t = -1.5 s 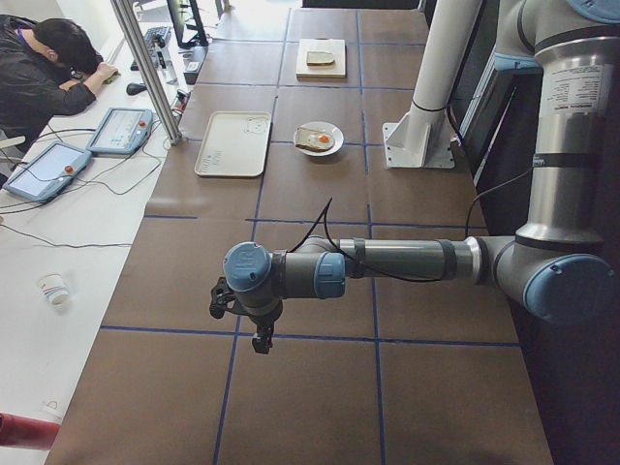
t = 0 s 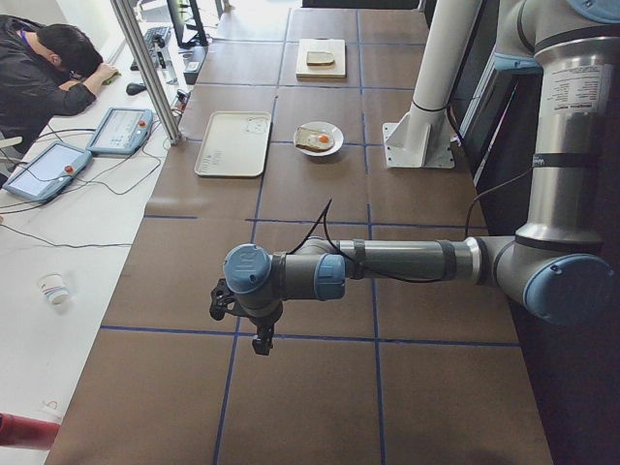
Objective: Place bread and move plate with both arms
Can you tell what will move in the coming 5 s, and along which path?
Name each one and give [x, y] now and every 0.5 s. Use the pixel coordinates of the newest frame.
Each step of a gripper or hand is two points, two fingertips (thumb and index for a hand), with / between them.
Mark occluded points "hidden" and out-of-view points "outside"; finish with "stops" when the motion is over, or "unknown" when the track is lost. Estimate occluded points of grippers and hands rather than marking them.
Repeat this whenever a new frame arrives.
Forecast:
robot's right gripper: [316, 7]/outside [315, 7]/outside [314, 6]/outside [310, 5]/outside [313, 11]/[313, 5] [315, 32]/[317, 26] [318, 50]/[320, 43] [320, 56]/[322, 49] stops

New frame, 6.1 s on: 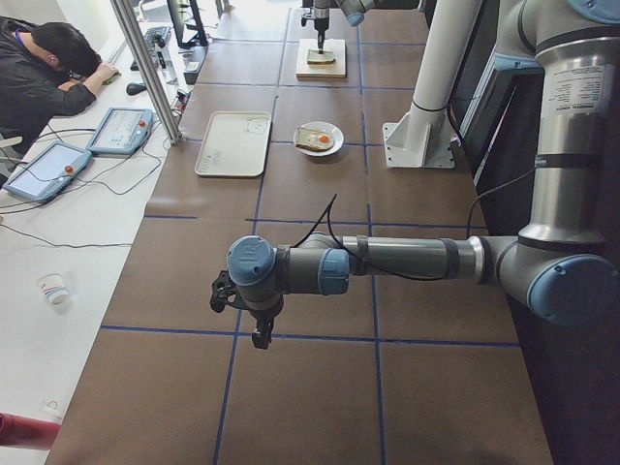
plain bread slice: [322, 57] [310, 59] [299, 62] [287, 64] [296, 88] [306, 112] [314, 133] stops
robot's left gripper: [269, 340]/[277, 305] [268, 339]/[277, 304] [268, 339]/[277, 303] [269, 339]/[277, 304] [269, 340]/[277, 304] [270, 341]/[278, 305] [270, 341]/[278, 306] [270, 341]/[278, 306] [265, 331]/[274, 296] [262, 286]/[268, 253] [270, 238]/[270, 208]
robot's right gripper: [323, 57]/[323, 56] [319, 54]/[319, 54] [308, 45]/[308, 45] [292, 60]/[292, 60] [302, 98]/[302, 98] [310, 119]/[310, 119] [318, 125]/[318, 125] [319, 127]/[319, 127] [307, 116]/[308, 113] [289, 87]/[291, 80] [279, 55]/[276, 44]

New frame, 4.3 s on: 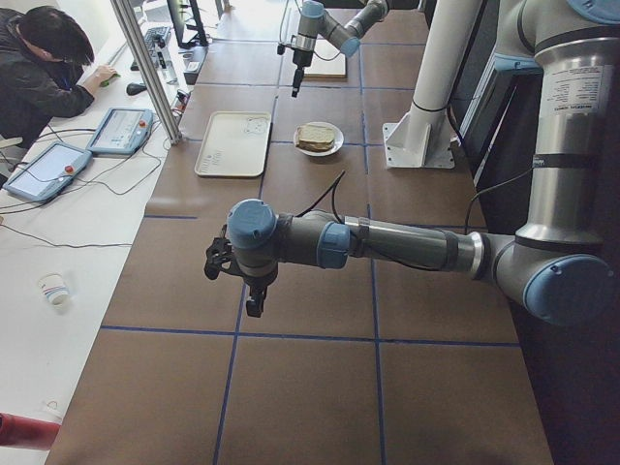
hand on the right: [108, 69]/[116, 73] [107, 68]/[115, 73] [105, 68]/[114, 73] [105, 68]/[113, 73] [102, 68]/[111, 71] [97, 65]/[106, 67] [92, 62]/[100, 62] stops
robot's left gripper: [260, 309]/[268, 275] [265, 257]/[268, 226] [280, 214]/[276, 186] [295, 189]/[287, 163] [322, 166]/[314, 145] [324, 159]/[319, 147] [326, 159]/[322, 150] [329, 158]/[325, 149] [328, 156]/[325, 147] [327, 153]/[325, 148] [328, 141]/[327, 140]
robot's right gripper: [295, 99]/[297, 93] [281, 68]/[280, 58] [280, 39]/[276, 28] [289, 24]/[284, 16] [300, 20]/[295, 12] stops

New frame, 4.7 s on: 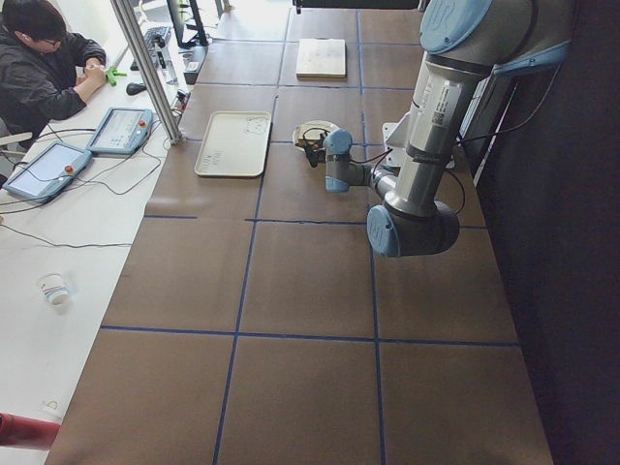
plain bread slice: [314, 133] [308, 125] [302, 117] [284, 118] [253, 126] [230, 133] [228, 138] stops
white round plate: [317, 137] [311, 128] [306, 120] [287, 121] [256, 131] [234, 139] [232, 143] stops
toast with fried egg: [313, 138] [307, 130] [302, 123] [284, 123] [253, 132] [230, 139] [228, 143] stops
robot's left gripper: [327, 149]/[326, 147] [328, 137]/[327, 136] [323, 128]/[322, 127] [303, 127]/[303, 126] [267, 135]/[266, 134] [251, 143]/[250, 142] [247, 155]/[241, 146] [248, 175]/[236, 153] [243, 218]/[237, 192] [250, 296]/[256, 268] [268, 330]/[275, 297]

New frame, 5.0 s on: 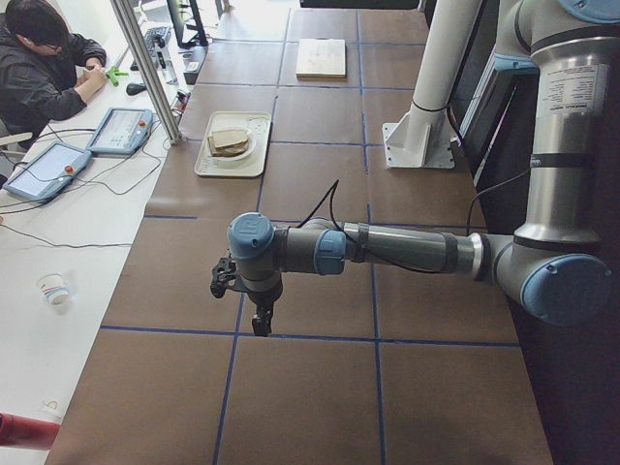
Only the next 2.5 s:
robot's left gripper: [267, 329]/[275, 296] [277, 345]/[284, 310] [278, 344]/[285, 309] [278, 343]/[285, 308] [279, 345]/[286, 310] [281, 349]/[287, 314]

